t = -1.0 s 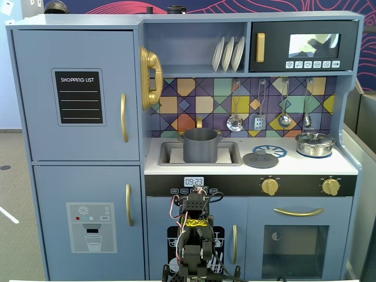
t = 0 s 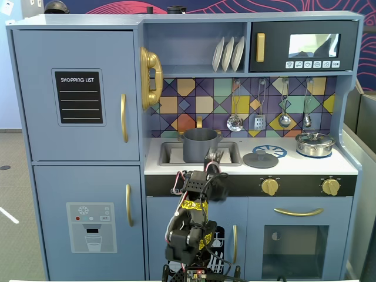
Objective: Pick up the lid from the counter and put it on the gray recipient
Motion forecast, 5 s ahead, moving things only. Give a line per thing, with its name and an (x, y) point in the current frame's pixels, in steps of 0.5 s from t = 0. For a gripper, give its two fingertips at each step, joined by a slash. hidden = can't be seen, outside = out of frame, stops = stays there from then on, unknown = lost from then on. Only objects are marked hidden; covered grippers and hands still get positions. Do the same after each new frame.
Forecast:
gray pot lid: (260, 160) (260, 160) (260, 160) (260, 160) (261, 160) (262, 159) (259, 151) (236, 131) (211, 131) (203, 133) (201, 133)
black robot gripper: (219, 188)/(223, 189) (234, 161)/(241, 163) (244, 157)/(255, 160) (253, 155)/(266, 159) (258, 154)/(270, 157) (259, 153)/(266, 154) (256, 145)/(262, 146) (233, 125)/(239, 127) (207, 125)/(214, 125) (200, 127)/(207, 127) (197, 127)/(205, 127)

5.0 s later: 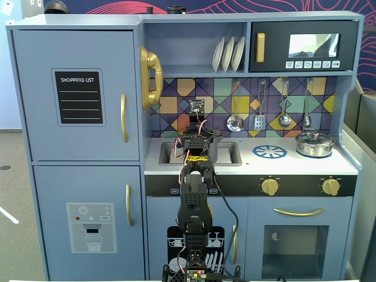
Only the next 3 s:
black robot gripper: (197, 127)/(205, 127) (193, 127)/(207, 127) (192, 124)/(207, 125) (196, 156)/(206, 157) (197, 194)/(203, 195) (198, 209)/(201, 209) (198, 208)/(201, 208)

